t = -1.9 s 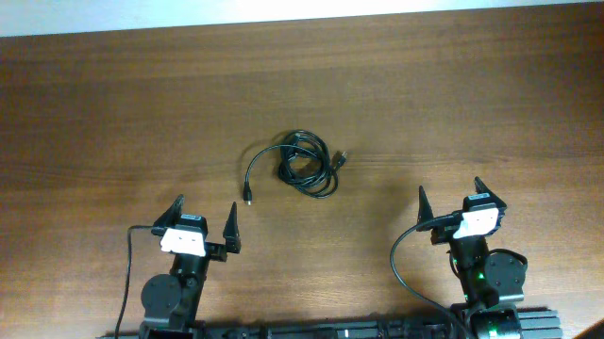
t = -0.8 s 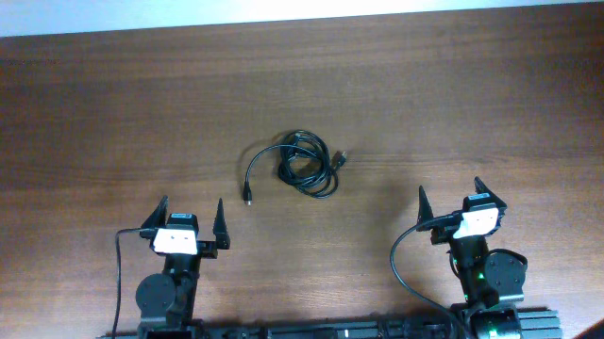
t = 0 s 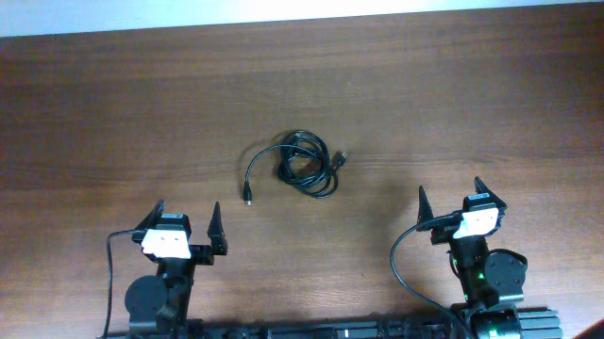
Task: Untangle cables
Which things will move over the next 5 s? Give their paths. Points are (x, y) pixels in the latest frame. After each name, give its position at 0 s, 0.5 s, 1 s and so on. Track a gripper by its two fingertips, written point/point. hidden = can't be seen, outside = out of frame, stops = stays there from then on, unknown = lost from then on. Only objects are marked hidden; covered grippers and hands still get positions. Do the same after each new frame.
thin black cable: (300, 164) (300, 164) (300, 164) (300, 164) (300, 164) (298, 147) (296, 131) (323, 145) (352, 151) (370, 177) (386, 182)
black cable with large plug: (309, 165) (309, 165) (309, 165) (309, 165) (309, 165) (304, 147) (300, 129) (326, 143) (356, 148) (376, 174) (393, 178)
black cable with small plugs: (305, 164) (305, 164) (305, 164) (305, 164) (305, 164) (301, 147) (297, 129) (323, 143) (353, 148) (372, 174) (389, 179)
robot's left gripper: (164, 200)/(216, 202) (171, 165)/(223, 171) (235, 159)/(278, 172) (249, 157)/(292, 161) (265, 161)/(307, 165) (289, 167)/(290, 167) (261, 117)/(262, 117) (286, 129)/(287, 129) (323, 124)/(324, 125) (361, 146)/(362, 147) (397, 152)/(397, 153)
robot's right gripper: (423, 188)/(474, 179) (423, 188)/(473, 179) (423, 188)/(473, 179) (423, 188)/(473, 179) (423, 188)/(473, 179) (423, 188)/(473, 179) (423, 188)/(473, 179) (418, 187)/(469, 174) (413, 224)/(460, 194) (389, 260)/(405, 206) (392, 256)/(401, 219)

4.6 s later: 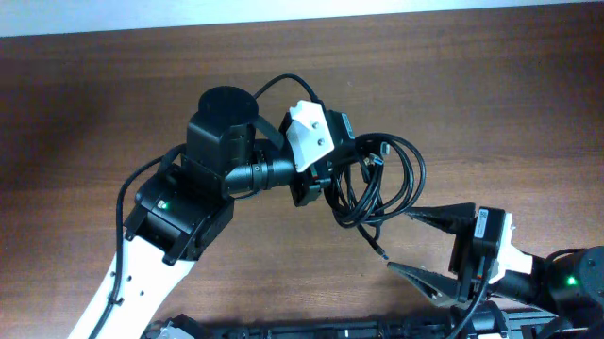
thin black cable: (374, 184) (389, 182) (405, 181) (401, 159) (397, 139) (399, 139) (388, 134) (380, 140) (375, 162) (415, 198) (415, 184)
black cable with large plug: (379, 181) (396, 178) (412, 174) (407, 152) (402, 133) (405, 135) (397, 132) (389, 139) (381, 160) (420, 188) (412, 172)
black cable with small plugs: (376, 181) (392, 178) (409, 175) (404, 153) (399, 132) (400, 132) (388, 126) (379, 132) (376, 157) (419, 193) (418, 179)
robot's left gripper: (365, 150)/(366, 151) (399, 152)/(400, 153) (407, 141)/(407, 142) (382, 111)/(383, 112) (376, 109)/(377, 110) (387, 120)/(388, 121) (377, 120)/(378, 120) (337, 101)/(338, 101) (353, 126)/(354, 127) (407, 156)/(407, 158) (404, 155)/(405, 156)
robot's right gripper: (390, 261)/(403, 212) (395, 242)/(399, 229) (393, 250)/(400, 223) (393, 243)/(400, 222) (396, 228)/(421, 182) (407, 209)/(410, 203) (426, 188)/(428, 186) (419, 189)/(465, 172) (404, 217)/(436, 164) (395, 226)/(411, 181) (395, 181)/(405, 167)

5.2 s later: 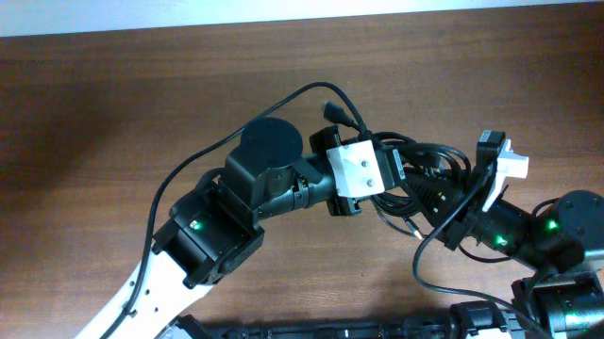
thin black cable: (415, 181) (419, 163) (412, 171) (408, 180) (411, 174) (411, 171) (417, 157) (405, 167) (392, 195) (367, 185) (332, 155)
black cable with large plug: (412, 170) (415, 157) (409, 167) (406, 175) (410, 170) (409, 167) (411, 154) (399, 165) (382, 200) (361, 195) (335, 166)
black cable with small plugs: (418, 176) (420, 160) (415, 169) (411, 177) (413, 171) (412, 167) (417, 153) (402, 163) (392, 193) (368, 183) (331, 153)
robot's left gripper: (402, 151)/(404, 160) (271, 110)/(330, 151) (310, 132)/(358, 186) (323, 133)/(367, 186) (336, 124)/(384, 165) (334, 145)/(377, 175) (321, 156)/(365, 197) (285, 138)/(334, 195) (355, 144)/(380, 222) (378, 182)/(379, 184) (303, 135)/(304, 136)
robot's right gripper: (400, 173)/(401, 172) (410, 154)/(410, 153) (401, 182)/(402, 180) (402, 183)/(402, 182) (405, 177)/(406, 176) (406, 176)/(406, 176) (416, 147)/(416, 146) (407, 154)/(407, 154) (383, 202)/(383, 201) (383, 208)/(383, 201) (375, 190)/(383, 149)

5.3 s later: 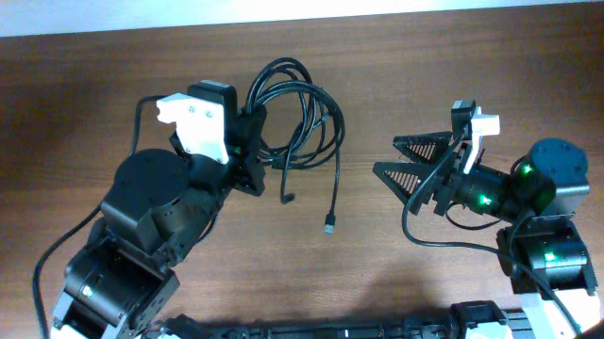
thin black cable: (297, 121) (357, 116) (396, 134) (338, 115) (321, 131) (337, 174) (370, 216) (372, 196) (368, 174) (366, 171) (366, 163)
black cable with large plug: (305, 127) (365, 121) (402, 135) (350, 110) (329, 126) (338, 164) (373, 204) (375, 183) (376, 159) (376, 158) (379, 164)
black cable with small plugs: (295, 121) (355, 118) (395, 135) (335, 113) (317, 125) (335, 167) (370, 210) (373, 189) (373, 166) (371, 165) (371, 159)
robot's left gripper: (260, 108)/(261, 108) (323, 98)/(324, 98) (383, 129)/(384, 130) (302, 105)/(303, 106) (278, 103)/(279, 104) (329, 156)/(330, 157) (363, 186)/(363, 188) (346, 145)/(369, 204) (278, 134)/(324, 144) (285, 137)/(328, 140) (309, 141)/(353, 143)
robot's right gripper: (376, 167)/(394, 141) (381, 152)/(404, 141) (409, 132)/(445, 140) (413, 141)/(450, 153) (373, 187)/(398, 158) (376, 178)/(401, 141) (380, 181)/(386, 155) (388, 155)/(388, 155) (397, 131)/(397, 131) stops

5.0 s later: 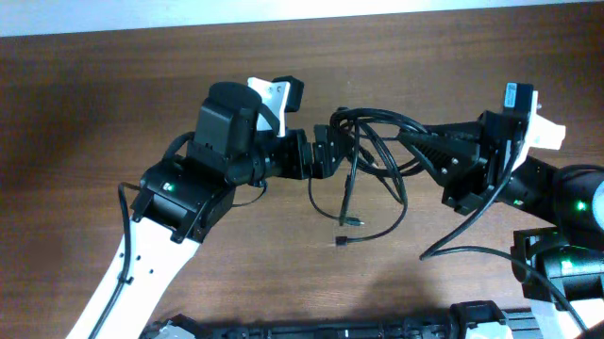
thin black cable: (366, 163) (348, 161) (346, 169) (367, 180) (368, 181) (369, 183) (367, 178) (359, 165) (362, 172) (360, 186) (340, 179)
black cable with large plug: (379, 165) (361, 157) (359, 153) (377, 165) (380, 165) (384, 164) (382, 158) (372, 144) (370, 151) (368, 167) (347, 164)
black cable with small plugs: (371, 158) (353, 151) (351, 157) (369, 173) (364, 171) (360, 169) (354, 166) (347, 163) (359, 168) (361, 180) (341, 173)
robot's left gripper: (307, 140)/(351, 141) (259, 142)/(305, 130) (215, 141)/(251, 112) (263, 135)/(294, 163) (318, 121)/(341, 164) (340, 123)/(365, 160) (231, 148)/(273, 126) (221, 137)/(269, 163) (254, 168)/(286, 138) (330, 129)/(345, 198) (312, 117)/(312, 117)
robot's right gripper: (401, 132)/(401, 132) (397, 138)/(398, 138) (397, 140)/(397, 139) (409, 114)/(409, 113) (416, 121)/(416, 120) (415, 134)/(414, 133) (412, 133)/(412, 133) (389, 101)/(389, 100) (388, 103)/(388, 103) (370, 138)/(370, 138) (361, 139)/(356, 128)

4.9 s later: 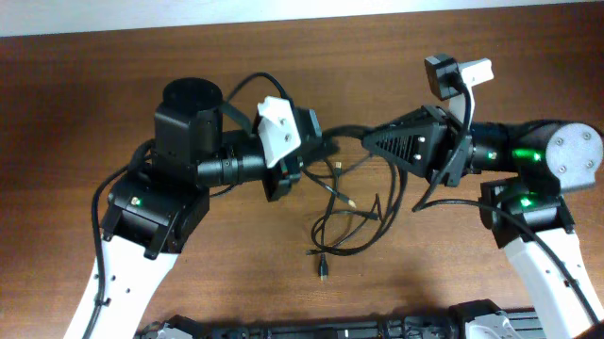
thin black cable: (356, 200) (276, 97) (282, 205) (282, 205) (282, 205) (285, 188) (287, 172) (337, 128) (467, 181) (596, 234) hidden
black cable with large plug: (364, 185) (278, 80) (308, 177) stops
black cable with small plugs: (358, 195) (277, 87) (291, 183) stops
robot's left gripper: (338, 148)/(338, 148) (247, 52)/(247, 52) (195, 109)/(256, 115) (146, 138)/(207, 129) (146, 152)/(206, 144) (146, 148)/(207, 140) (146, 155)/(206, 147) (145, 162)/(206, 155) stops
robot's right gripper: (363, 142)/(362, 139) (360, 139)/(353, 123) (361, 140)/(353, 122) (334, 129)/(354, 131) (298, 194)/(329, 180) (281, 227)/(286, 222) (281, 183)/(281, 183) (347, 100)/(348, 100) (577, 66)/(577, 67) outside outside

